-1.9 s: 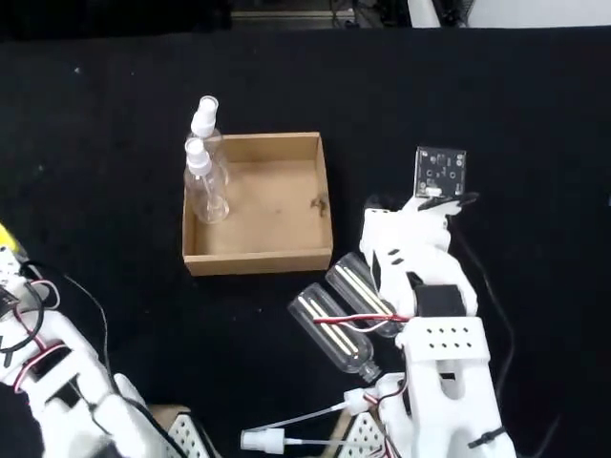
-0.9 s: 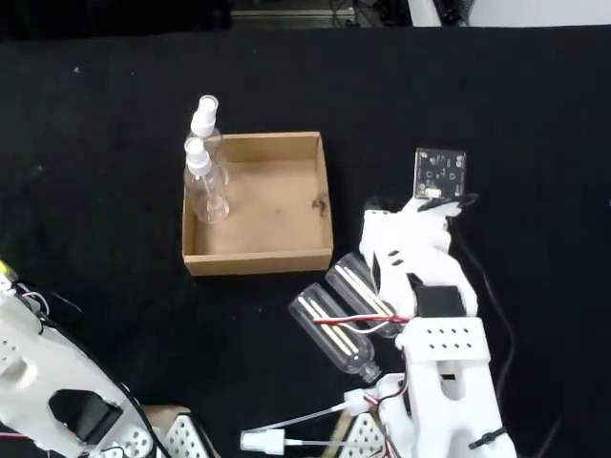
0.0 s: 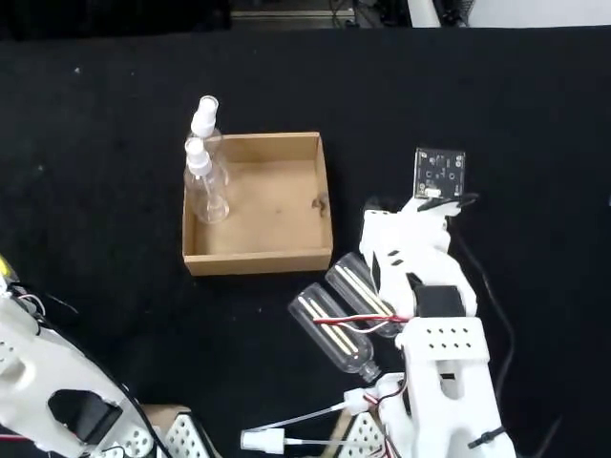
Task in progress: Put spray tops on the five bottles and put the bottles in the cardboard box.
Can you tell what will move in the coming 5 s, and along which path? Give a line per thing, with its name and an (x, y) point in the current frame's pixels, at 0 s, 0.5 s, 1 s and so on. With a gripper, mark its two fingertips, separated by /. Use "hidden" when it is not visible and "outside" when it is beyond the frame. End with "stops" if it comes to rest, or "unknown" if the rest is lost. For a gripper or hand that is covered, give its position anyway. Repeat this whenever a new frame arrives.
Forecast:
clear spray bottle: hidden hidden hidden hidden hidden hidden (17, 213) (18, 203) (2, 201) (49, 192) (95, 182)
left gripper: outside outside outside outside outside outside (0, 213)/(32, 184) (0, 203)/(36, 176) (0, 198)/(15, 168) (39, 185)/(69, 163) (78, 172)/(122, 159)

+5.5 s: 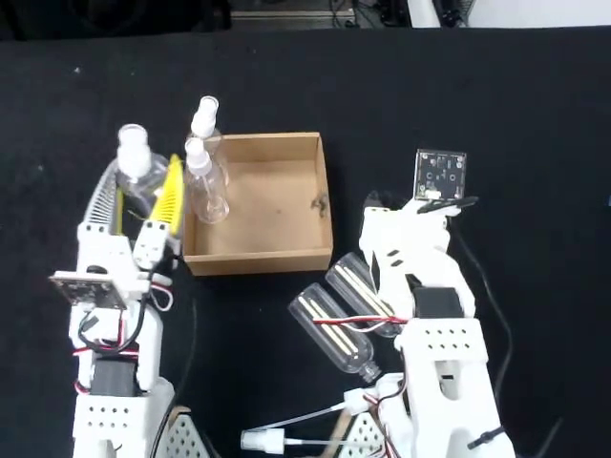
clear spray bottle: (142, 173) (161, 174) (174, 176) (177, 176) (180, 177) (180, 177) (183, 178) (196, 184) (197, 186) stops
left gripper: (117, 159)/(176, 155) (141, 166)/(196, 162) (156, 171)/(209, 167) (160, 172)/(211, 169) (163, 174)/(213, 171) (163, 174)/(213, 171) (167, 175)/(216, 173) (179, 180)/(228, 180) (180, 182)/(227, 182) stops

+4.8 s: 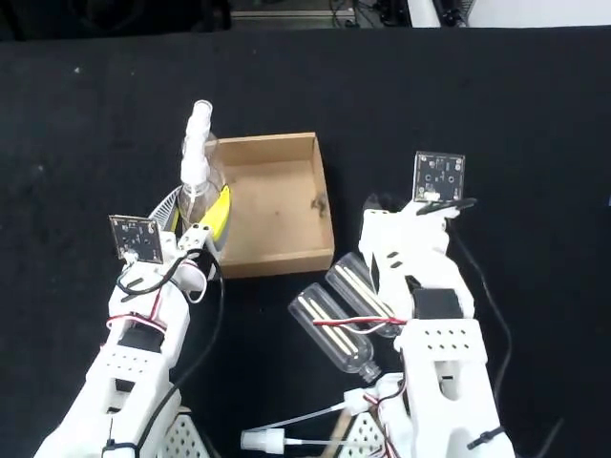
clear spray bottle: (200, 188) (200, 191) (201, 194) (206, 209) (207, 224) stops
left gripper: (182, 184)/(227, 185) (184, 187)/(230, 188) (185, 190)/(233, 190) (188, 191)/(242, 194) (188, 195)/(245, 198) (186, 211)/(243, 214) (176, 229)/(236, 232) (159, 249)/(222, 254) (124, 255)/(183, 255) (93, 250)/(147, 238) (93, 250)/(146, 238)
right gripper: (372, 195)/(391, 196) (372, 195)/(391, 196) (372, 195)/(391, 196) (372, 195)/(391, 196) (372, 195)/(391, 196) (372, 195)/(391, 196) (372, 198)/(392, 198) (367, 214)/(389, 211) (338, 268)/(370, 252) (311, 337)/(351, 306) (312, 334)/(348, 304)

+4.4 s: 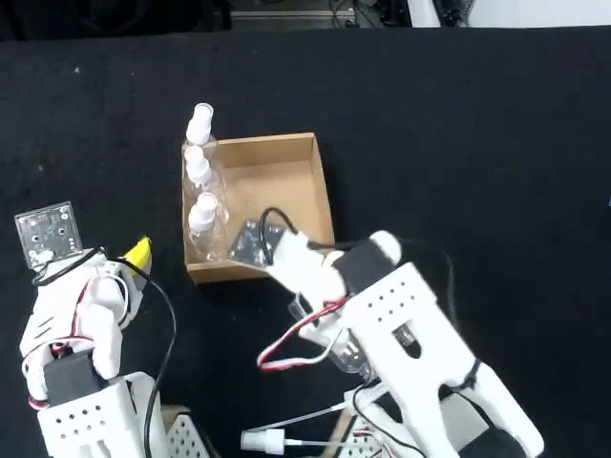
clear plastic bottle: (334, 331) (335, 328) (335, 325) hidden hidden (516, 301) (510, 314) (497, 295) (510, 285) hidden (520, 289)
right gripper: (311, 338)/(351, 306) (312, 335)/(349, 305) (313, 331)/(347, 303) (426, 283)/(464, 279) (524, 261)/(556, 282) (516, 273)/(547, 299) (511, 292)/(527, 328) (483, 296)/(512, 285) (489, 290)/(526, 269) (484, 291)/(522, 272) (490, 290)/(529, 272)

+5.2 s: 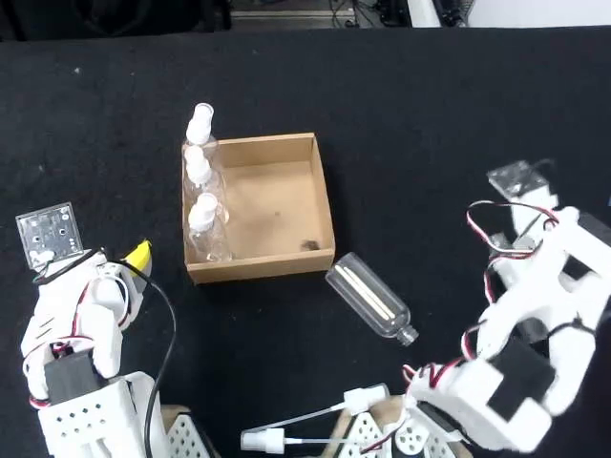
left gripper: (95, 251)/(148, 240) (184, 288)/(216, 300) (274, 326)/(284, 360) (335, 353)/(341, 389) (356, 372)/(365, 405) (358, 383)/(365, 409) (345, 372)/(352, 393) (326, 378)/(332, 400) (326, 378)/(332, 399) (311, 342)/(324, 361) (283, 284)/(306, 300)

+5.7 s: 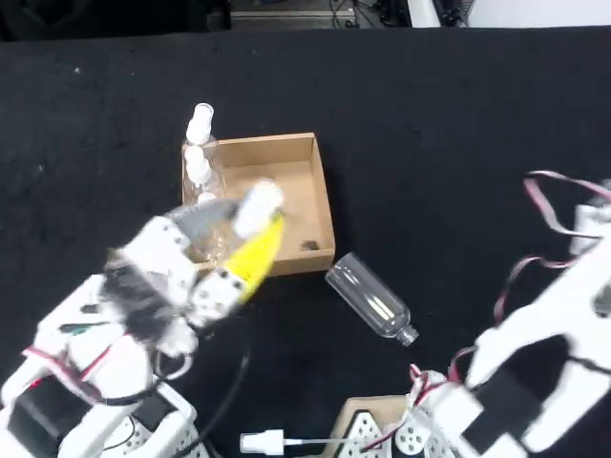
clear plastic bottle: hidden hidden (366, 187) (347, 205) (347, 206) (347, 206) (346, 206) (343, 205) (329, 199) (313, 188) (301, 177)
white spray top: (253, 214) (244, 162) (246, 115) (297, 106) (263, 107) (297, 112) (321, 130) (333, 171) (328, 168) (314, 156) (297, 141)
left gripper: (244, 202)/(282, 214) (223, 144)/(270, 152) (217, 92)/(273, 96) (276, 78)/(320, 87) (233, 82)/(287, 88) (275, 86)/(323, 95) (302, 97)/(349, 111) (292, 105)/(351, 127) (201, 64)/(266, 73) (135, 35)/(203, 34) (119, 28)/(186, 24)
right gripper: (592, 213)/(609, 234) (463, 192)/(501, 201) (337, 180)/(392, 174) (317, 198)/(367, 182) (316, 198)/(366, 183) (316, 198)/(366, 183) (316, 198)/(365, 183) (312, 196)/(362, 182) (298, 183)/(351, 171) (283, 173)/(335, 163) (273, 169)/(322, 159)

